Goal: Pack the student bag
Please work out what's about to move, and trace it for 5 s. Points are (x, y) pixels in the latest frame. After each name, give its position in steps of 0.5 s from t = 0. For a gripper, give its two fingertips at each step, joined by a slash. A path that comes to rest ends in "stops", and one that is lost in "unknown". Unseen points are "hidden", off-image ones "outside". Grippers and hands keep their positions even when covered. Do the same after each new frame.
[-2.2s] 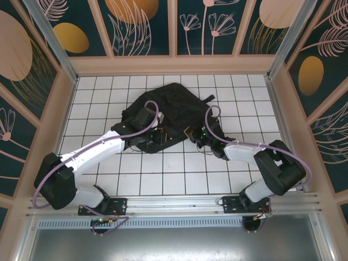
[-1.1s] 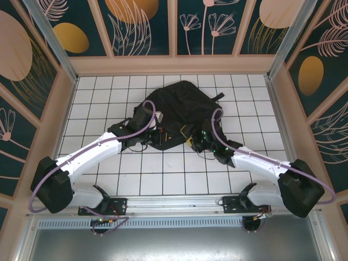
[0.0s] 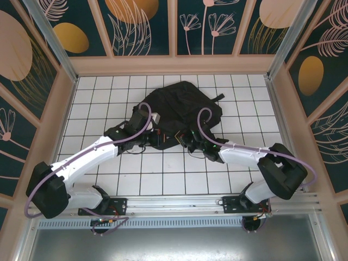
black backpack: (178, 115) (186, 114) stops
robot's left gripper: (163, 138)/(163, 138) (162, 138)/(162, 138) (163, 137)/(163, 137) (166, 138)/(166, 138) (166, 138)/(167, 138) (168, 137)/(168, 137) (165, 136)/(165, 136) (168, 127)/(169, 127) (171, 126)/(171, 126) (159, 134)/(171, 134) (165, 132)/(175, 132)
robot's right gripper: (177, 136)/(177, 136) (192, 133)/(193, 134) (199, 129)/(200, 129) (188, 126)/(193, 132) (175, 137)/(179, 144) (179, 137)/(179, 138) (183, 136)/(183, 136) (188, 137)/(188, 137) (186, 140)/(187, 140) stops

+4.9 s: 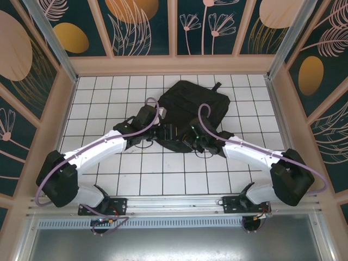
black backpack: (189, 114) (189, 114) (189, 114) (189, 114) (189, 114) (190, 114) (190, 115) (177, 116) (158, 118) (145, 121) (145, 120)
robot's left gripper: (165, 132)/(174, 132) (170, 133)/(177, 133) (172, 137)/(172, 137) (169, 136)/(169, 136) (164, 135)/(164, 135) (161, 133)/(161, 133) (161, 133)/(162, 133) (161, 139)/(161, 139) (163, 141)/(163, 141) (169, 135)/(169, 135) (171, 131)/(171, 131)
robot's right gripper: (185, 140)/(185, 140) (184, 140)/(185, 140) (183, 140)/(184, 140) (184, 141)/(184, 141) (187, 139)/(188, 139) (196, 137)/(196, 137) (201, 125)/(217, 132) (215, 121)/(227, 131) (173, 98)/(185, 104) (204, 97)/(215, 102) (198, 129)/(206, 135)

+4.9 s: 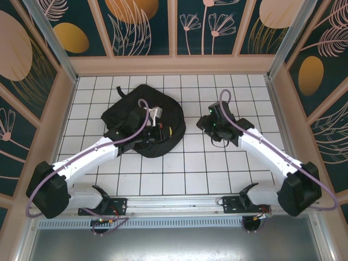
robot's left gripper: (170, 131)/(171, 131) (171, 130)/(172, 130) (168, 135)/(168, 135) (164, 137)/(164, 137) (156, 142)/(156, 142) (153, 140)/(154, 140) (160, 138)/(160, 138) stops
robot's right gripper: (200, 125)/(209, 131) (187, 132)/(194, 139) (171, 129)/(176, 133) (174, 132)/(174, 132) (180, 130)/(181, 130) (188, 123)/(189, 123) (172, 123)/(183, 129) (168, 133)/(175, 139) (171, 136)/(173, 138) (175, 135)/(175, 136) (170, 131)/(181, 138)

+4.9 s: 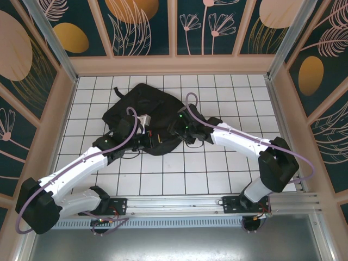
black backpack: (146, 118) (148, 118) (149, 118) (151, 119) (152, 118) (156, 118) stops
robot's left gripper: (158, 139)/(158, 139) (159, 138)/(159, 138) (157, 139)/(157, 139) (156, 138)/(156, 137) (156, 135)/(156, 135) (155, 132)/(155, 132) (160, 130)/(167, 129) (167, 136)/(174, 135) (172, 134)/(176, 133) (175, 131)/(175, 131) (173, 133)/(173, 133)
robot's right gripper: (172, 130)/(181, 136) (168, 136)/(173, 142) (173, 138)/(174, 138) (180, 135)/(180, 135) (181, 133)/(182, 134) (188, 130)/(189, 131) (184, 128)/(192, 133) (185, 127)/(193, 131) (182, 130)/(190, 133) (185, 135)/(192, 139) (180, 135)/(186, 140)

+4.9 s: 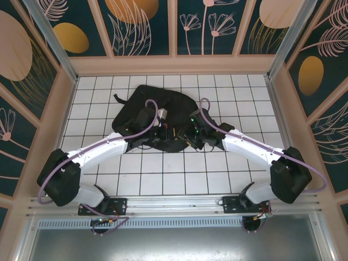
black backpack: (157, 119) (154, 118) (154, 118) (155, 119) (156, 118) (158, 117) (167, 117) stops
robot's left gripper: (173, 133)/(173, 133) (172, 135)/(173, 135) (168, 136)/(168, 136) (162, 136)/(162, 136) (162, 132)/(163, 132) (164, 130)/(164, 130) (158, 131)/(158, 131) (164, 133)/(172, 132) (171, 129)/(182, 127) (179, 128)/(190, 126) (184, 130)/(184, 130)
robot's right gripper: (181, 136)/(187, 141) (179, 139)/(181, 141) (180, 139)/(181, 140) (180, 138)/(181, 138) (183, 133)/(183, 133) (186, 130)/(186, 130) (201, 129)/(201, 130) (202, 131)/(203, 132) (200, 133)/(200, 133) (198, 134)/(199, 134) (197, 134)/(198, 134)

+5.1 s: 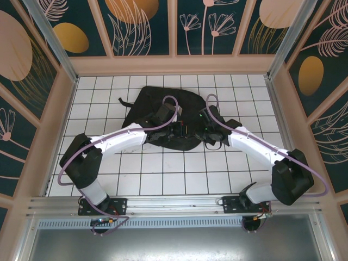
robot's left gripper: (184, 130)/(184, 130) (182, 131)/(183, 131) (183, 131)/(184, 131) (177, 133)/(177, 133) (170, 132)/(171, 132) (165, 133)/(165, 133) (168, 132)/(170, 132) (174, 136)/(184, 137) (161, 125)/(177, 130) (111, 115)/(132, 112) (89, 129)/(108, 123)
robot's right gripper: (197, 134)/(199, 135) (191, 134)/(197, 142) (189, 136)/(191, 140) (190, 137)/(190, 138) (191, 137)/(191, 137) (194, 136)/(194, 136) (191, 134)/(194, 137) (192, 132)/(197, 136) (195, 117)/(210, 126) (211, 100)/(232, 103) (247, 117)/(266, 124)

